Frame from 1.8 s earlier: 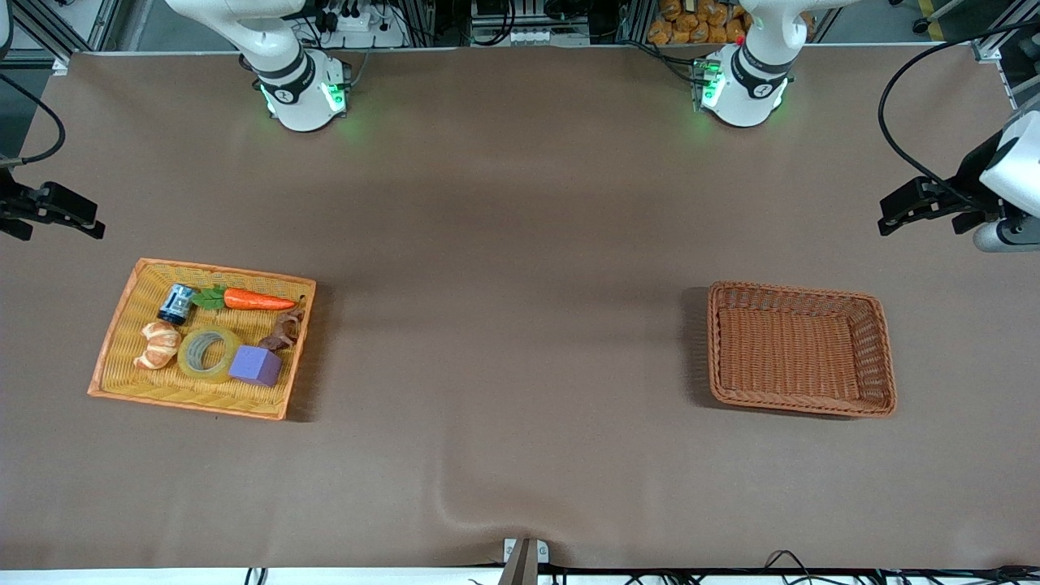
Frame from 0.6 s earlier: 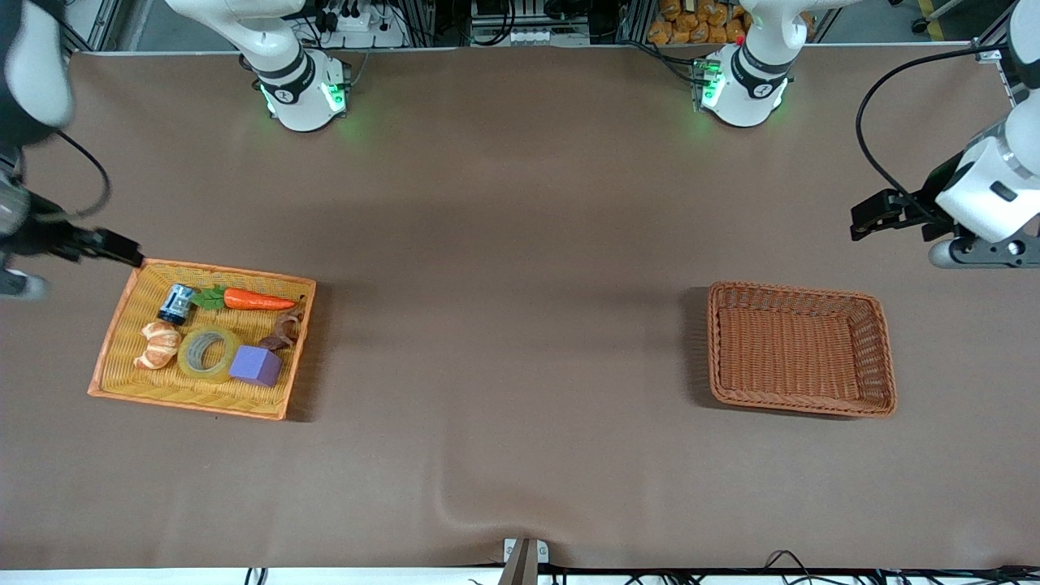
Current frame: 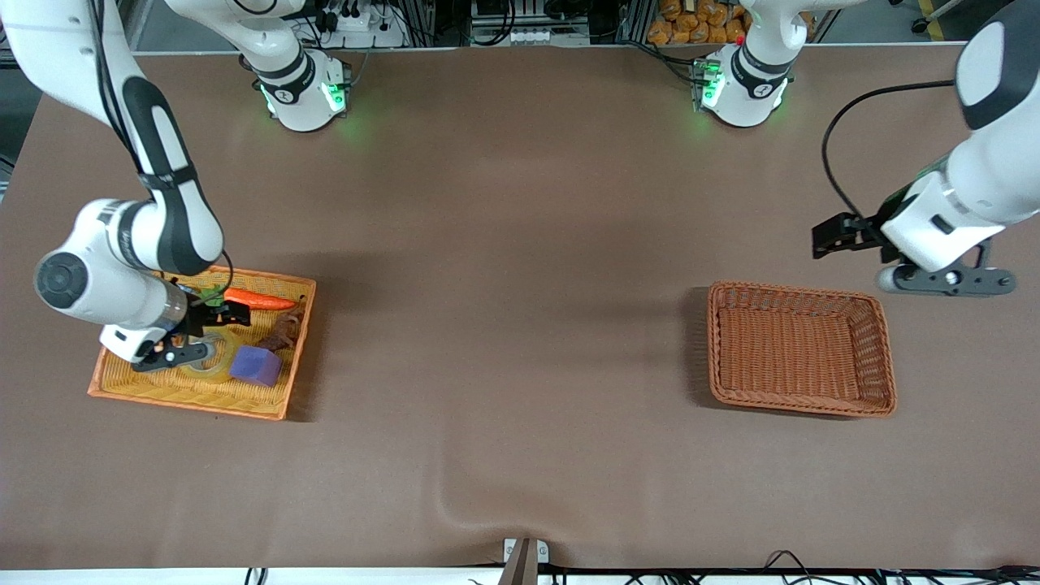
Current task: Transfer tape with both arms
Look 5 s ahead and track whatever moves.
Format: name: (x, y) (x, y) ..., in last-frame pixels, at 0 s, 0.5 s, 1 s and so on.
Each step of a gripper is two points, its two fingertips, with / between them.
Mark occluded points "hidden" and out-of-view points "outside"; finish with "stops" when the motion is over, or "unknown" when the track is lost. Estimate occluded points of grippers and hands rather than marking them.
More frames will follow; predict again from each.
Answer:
yellow tape roll: (210, 353) (210, 353) (210, 355) (211, 357) hidden hidden hidden (531, 297) stops
robot's left gripper: (818, 254)/(880, 257) (792, 262)/(853, 267) (785, 262)/(847, 268) (784, 263)/(844, 269) (778, 263)/(838, 270) (771, 261)/(830, 269) (762, 260)/(821, 268) (746, 259)/(803, 268) (703, 256)/(758, 269) (639, 268)/(691, 276) (558, 274)/(606, 274)
robot's right gripper: (199, 332)/(243, 321) (211, 356)/(252, 337) (222, 353)/(243, 343) (190, 338)/(201, 331) (351, 317)/(362, 311) (527, 287)/(537, 284) (545, 297)/(560, 294) (448, 320)/(500, 314) (300, 304)/(355, 296) (178, 282)/(233, 273) (82, 249)/(144, 245)

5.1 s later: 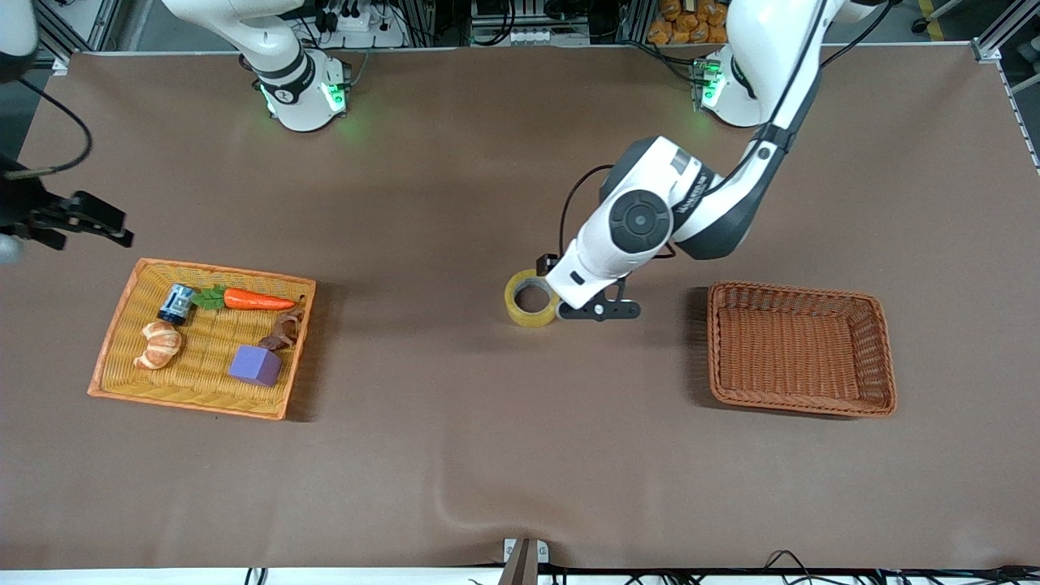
yellow tape roll: (531, 297) (531, 297) (531, 297) (531, 297) (528, 295) (531, 296) (581, 299) (648, 307) (709, 323) (770, 338) (793, 347)
robot's left gripper: (551, 274)/(598, 274) (527, 283)/(571, 281) (526, 287)/(569, 285) (527, 287)/(569, 285) (532, 288)/(558, 286) (544, 294)/(554, 293) (588, 289)/(600, 287) (730, 317)/(744, 316) (803, 325)/(817, 325) (832, 341)/(844, 341) (810, 348)/(821, 348)
robot's right gripper: (64, 243)/(127, 241) (44, 207)/(107, 209) (30, 201)/(100, 205) (35, 206)/(103, 209) (44, 212)/(108, 214) (41, 214)/(105, 214) (40, 214)/(105, 212) (40, 214)/(105, 212) (37, 214)/(102, 212) (27, 205)/(95, 202) (33, 202)/(99, 199)

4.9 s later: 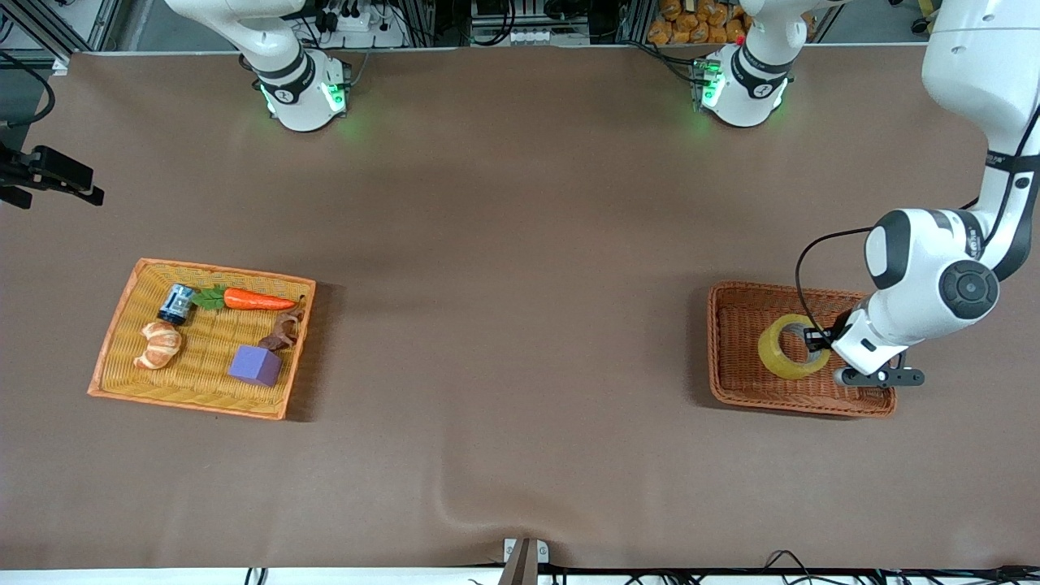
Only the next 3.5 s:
robot's left gripper: (813, 348)/(824, 348) (806, 348)/(826, 348) (835, 356)/(888, 356) (879, 332)/(943, 332) (900, 285)/(972, 280) (913, 243)/(984, 234) (888, 244)/(955, 237) (888, 253)/(955, 246)
robot's right gripper: (32, 202)/(99, 199) (33, 206)/(100, 203) (30, 215)/(98, 212) (30, 221)/(98, 218) stops

